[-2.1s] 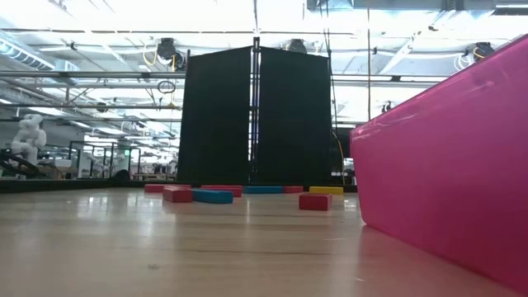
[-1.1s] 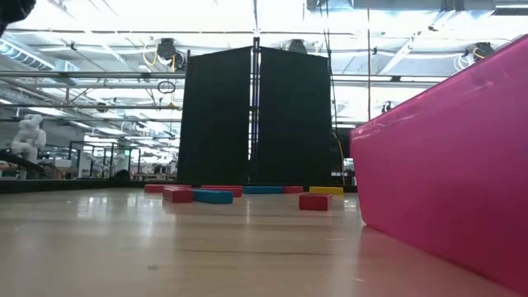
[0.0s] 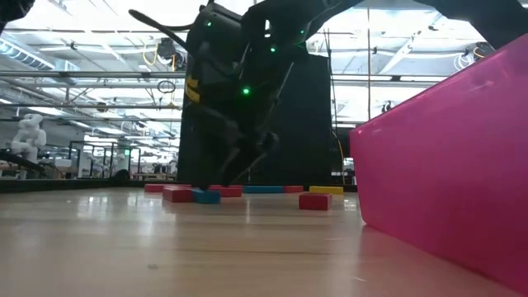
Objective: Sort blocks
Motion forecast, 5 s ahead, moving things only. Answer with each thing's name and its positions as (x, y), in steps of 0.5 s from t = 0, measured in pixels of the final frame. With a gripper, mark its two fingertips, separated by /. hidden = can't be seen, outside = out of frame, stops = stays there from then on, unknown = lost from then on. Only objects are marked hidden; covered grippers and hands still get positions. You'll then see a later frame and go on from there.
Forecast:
blue block: (205, 196) (205, 196) (205, 196) (210, 196) (214, 195) (231, 90) hidden hidden hidden hidden hidden
right gripper: (200, 191)/(224, 186) (183, 157)/(208, 157) (193, 177)/(217, 171) (202, 201)/(225, 196) (217, 200)/(229, 194) (229, 91)/(239, 93) outside outside outside outside outside

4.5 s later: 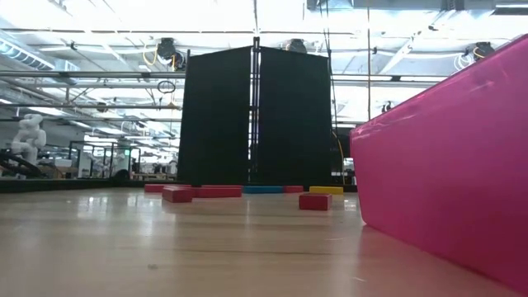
right gripper: outside outside outside outside outside outside outside outside (253, 111)/(272, 114) (254, 157)/(270, 161) (260, 180)/(272, 183)

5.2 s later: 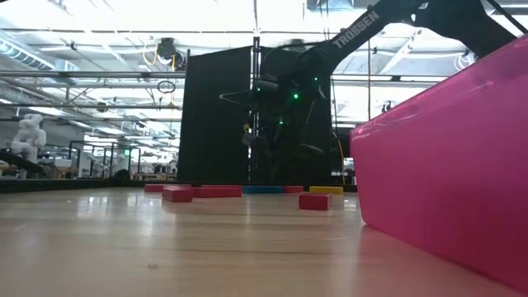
left gripper: outside (143, 107)/(172, 73) (209, 131)/(239, 113) (218, 156)/(244, 144) (228, 171)/(244, 164) (241, 179)/(251, 173) (248, 183)/(256, 178) (251, 185)/(258, 182) (254, 172)/(263, 167) (257, 178)/(267, 174) (261, 186)/(271, 183)
right gripper: (264, 184)/(275, 186) (279, 81)/(297, 83) (347, 19)/(359, 10) (358, 22)/(368, 13) (353, 23)/(363, 16) (353, 23)/(362, 15) outside outside outside outside outside

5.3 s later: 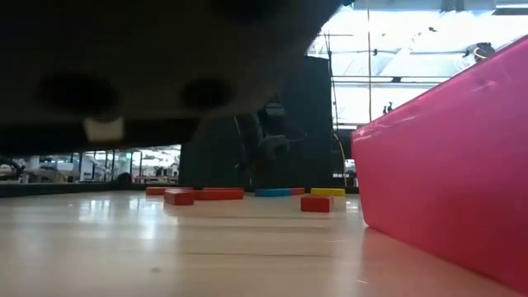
left gripper: (265, 189)/(274, 186) (271, 185)/(279, 181) (269, 185)/(277, 182) (267, 185)/(276, 183) (266, 186)/(275, 184) (260, 185)/(268, 184) (251, 186)/(260, 184) (254, 179)/(264, 177) (263, 167)/(274, 163) (261, 164)/(271, 159) (254, 174)/(263, 172)

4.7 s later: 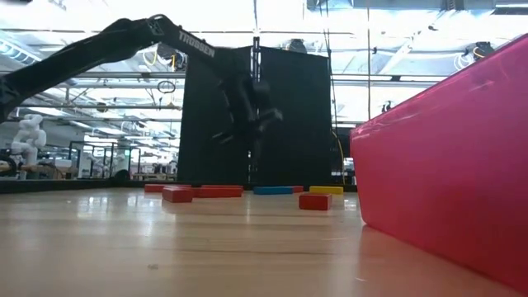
left gripper: (256, 166)/(264, 163) (252, 180)/(262, 178) (258, 186)/(267, 183) (264, 173)/(275, 170) outside outside outside outside outside outside outside
right gripper: outside outside outside outside outside (290, 145)/(304, 147) (264, 159)/(280, 165) (266, 174)/(279, 177) stops

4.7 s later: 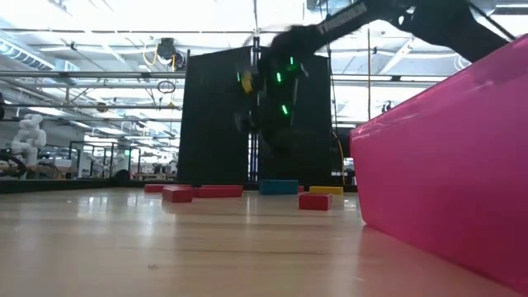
blue block: (278, 187) (278, 187) (278, 187) hidden hidden hidden hidden hidden hidden hidden (45, 39)
right gripper: (263, 174)/(276, 177) (268, 179)/(276, 182) (272, 184)/(276, 186) outside outside outside outside outside outside outside outside

